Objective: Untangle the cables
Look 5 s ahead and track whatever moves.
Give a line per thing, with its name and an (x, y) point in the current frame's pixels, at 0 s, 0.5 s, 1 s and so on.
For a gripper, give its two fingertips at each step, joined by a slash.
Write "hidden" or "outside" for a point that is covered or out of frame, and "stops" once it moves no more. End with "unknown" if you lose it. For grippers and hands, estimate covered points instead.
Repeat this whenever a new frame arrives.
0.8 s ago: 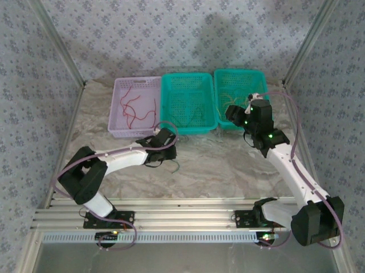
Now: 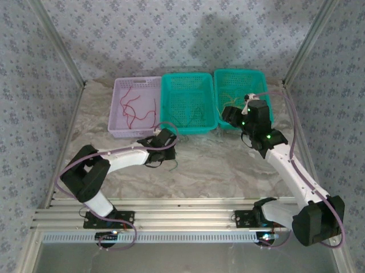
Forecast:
green cable: (173, 160) (173, 159) (171, 158) (168, 157) hidden (152, 130) hidden (188, 110) (192, 114) (193, 116) (194, 117)
robot's left gripper: (167, 153)/(171, 152) (163, 151)/(175, 149) (168, 150)/(174, 149) (169, 150)/(170, 150) (162, 151)/(162, 151) (155, 122)/(155, 122) (178, 92)/(178, 92) (191, 101)/(191, 101) (194, 109)/(197, 109) (181, 99)/(198, 100) (153, 101)/(175, 101)
robot's right gripper: (225, 110)/(235, 114) (224, 111)/(233, 114) (223, 110)/(233, 113) (223, 110)/(233, 113) (221, 114)/(232, 117) (223, 118)/(240, 123) (228, 120)/(246, 126) (231, 122)/(249, 128) (234, 123)/(252, 130) (254, 121)/(273, 131) (268, 127)/(289, 139)

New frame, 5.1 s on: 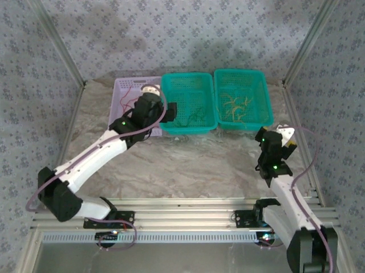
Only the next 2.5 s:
robot's left gripper: (149, 104)/(171, 104) (124, 116)/(148, 115) (106, 131)/(130, 128) (91, 137)/(113, 131) (87, 143)/(107, 136) (100, 135)/(119, 132)
robot's right gripper: (268, 130)/(288, 141) (264, 134)/(283, 144) (256, 129)/(276, 135) (248, 128)/(268, 132) stops

